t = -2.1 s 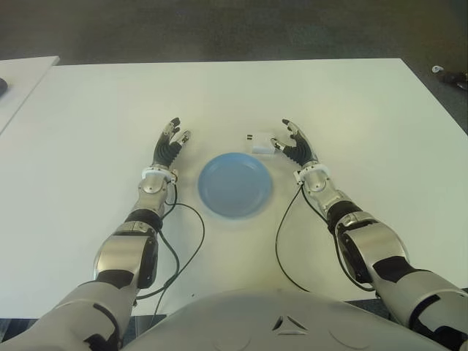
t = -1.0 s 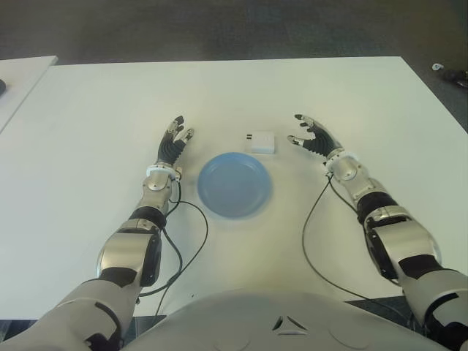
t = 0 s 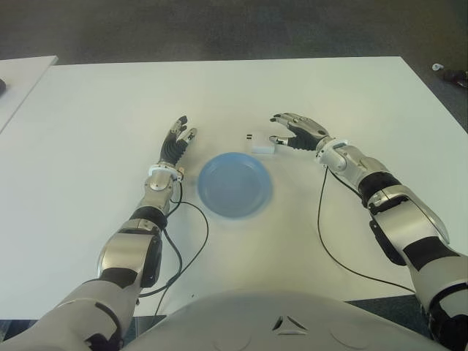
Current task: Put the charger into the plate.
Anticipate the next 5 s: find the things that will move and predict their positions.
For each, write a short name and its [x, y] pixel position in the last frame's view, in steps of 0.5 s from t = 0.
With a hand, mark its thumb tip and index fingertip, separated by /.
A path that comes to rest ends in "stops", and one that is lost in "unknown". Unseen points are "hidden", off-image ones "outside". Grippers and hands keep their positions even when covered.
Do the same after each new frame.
left robot hand: [195, 129]/[186, 116] [196, 128]/[186, 116] [196, 127]/[186, 115] [196, 127]/[186, 115] [197, 128]/[186, 115] [198, 129]/[188, 116] [200, 131]/[189, 116] [200, 131]/[189, 116] [199, 130]/[189, 116] [202, 132]/[193, 118] [205, 134]/[198, 119]
right robot hand: [269, 138]/[270, 120] [264, 143]/[265, 124] [258, 148]/[260, 129] [260, 149]/[261, 129] [262, 155]/[264, 132] [264, 163]/[266, 135] [265, 165]/[267, 137] [265, 165]/[267, 137] [265, 165]/[269, 138] [264, 165]/[272, 141] [263, 165]/[273, 144]

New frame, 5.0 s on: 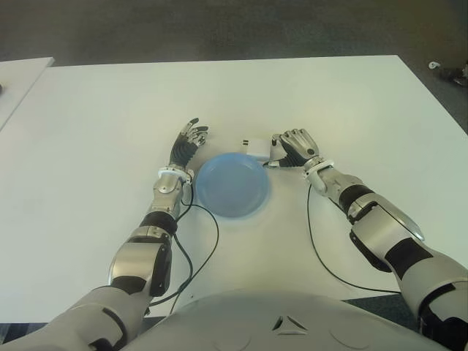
right robot hand: [263, 165]/[273, 144] [263, 165]/[273, 144] [263, 165]/[274, 144] [264, 164]/[275, 140] [265, 163]/[274, 135] [264, 163]/[274, 132] [263, 163]/[273, 131] [263, 162]/[271, 131] [261, 162]/[267, 131] [259, 162]/[263, 132] [256, 162]/[258, 131]

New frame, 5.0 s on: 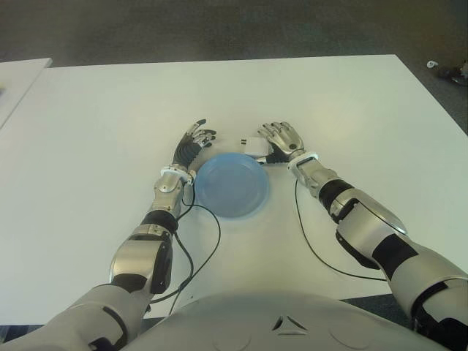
white charger: [255, 147] [255, 147] [255, 147] [255, 147] [257, 148] [258, 149] [260, 149] [262, 149] [270, 148] [286, 147] [290, 147]
right robot hand: [256, 162]/[258, 131] [254, 160]/[255, 131] [253, 160]/[255, 131] [251, 161]/[253, 133] [250, 162]/[255, 137] [250, 162]/[257, 139] [249, 162]/[258, 139] [249, 162]/[260, 139] [252, 157]/[263, 133] [260, 144]/[265, 120] [259, 145]/[262, 119]

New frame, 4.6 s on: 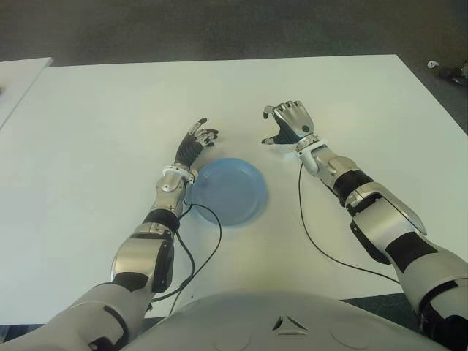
white charger: [289, 147] [290, 147] [291, 147] [292, 148] [292, 148] [292, 148] [292, 148] [293, 148] [299, 149] [302, 150] [304, 150]
right robot hand: [262, 142]/[265, 117] [258, 145]/[262, 120] [254, 149]/[258, 122] [251, 152]/[254, 125] [263, 155]/[261, 118] [262, 154]/[263, 123] [265, 156]/[267, 127] [267, 162]/[268, 133] [273, 166]/[274, 138] [276, 167]/[278, 138] [277, 168]/[279, 138]

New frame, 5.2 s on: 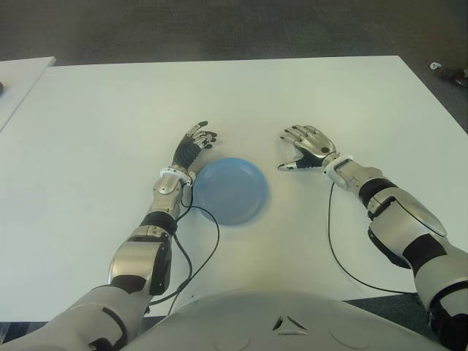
white charger: [305, 151] [305, 151] [306, 151] [309, 155] [311, 157] [312, 157] [312, 156] [307, 139] [295, 119] [275, 129] [254, 139]
right robot hand: [278, 168]/[280, 137] [282, 168]/[284, 137] [287, 169]/[290, 135] [287, 168]/[299, 140] [285, 166]/[303, 143] [284, 163]/[304, 142] [285, 161]/[305, 141] [280, 147]/[300, 124] [268, 134]/[286, 104] [251, 145]/[266, 114] [234, 157]/[245, 124]

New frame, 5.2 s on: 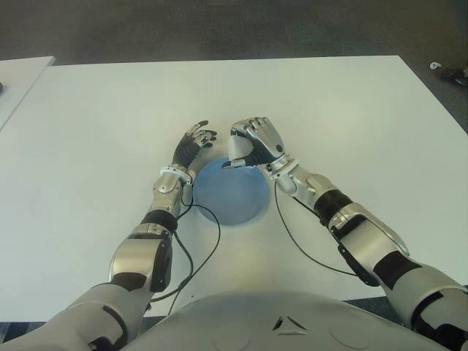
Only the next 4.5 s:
white charger: [241, 148] [234, 157] [231, 167] [234, 178] [233, 185] [230, 188] [227, 191] stops
left robot hand: [211, 135]/[208, 121] [212, 135]/[210, 122] [211, 134]/[209, 122] [207, 132]/[205, 120] [206, 132]/[204, 119] [207, 133]/[205, 119] [209, 133]/[206, 120] [208, 133]/[206, 121] [205, 133]/[201, 120] [196, 132]/[188, 118]
right robot hand: [222, 166]/[233, 133] [215, 176]/[224, 142] [212, 181]/[215, 144] [212, 180]/[206, 137] [215, 177]/[205, 131] [217, 172]/[210, 125] [222, 165]/[217, 117] [257, 143]/[265, 109] [290, 131]/[303, 114] [291, 136]/[302, 119]

